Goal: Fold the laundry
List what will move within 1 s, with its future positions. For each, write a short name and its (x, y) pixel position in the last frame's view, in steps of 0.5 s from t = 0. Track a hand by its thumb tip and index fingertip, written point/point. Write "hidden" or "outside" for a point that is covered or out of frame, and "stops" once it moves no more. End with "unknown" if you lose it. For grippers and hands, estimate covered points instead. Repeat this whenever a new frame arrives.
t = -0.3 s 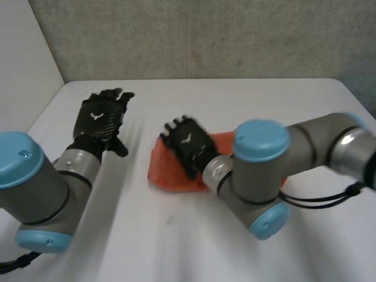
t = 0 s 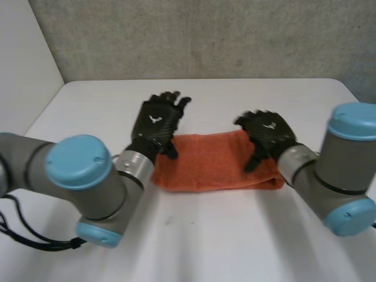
orange towel: (214, 162) (209, 159) (184, 163)
left hand: (175, 156)/(190, 99) (148, 166)/(161, 109) (130, 153)/(138, 93)
right hand: (247, 169)/(236, 122) (267, 150)/(252, 121) (192, 167)/(170, 118)

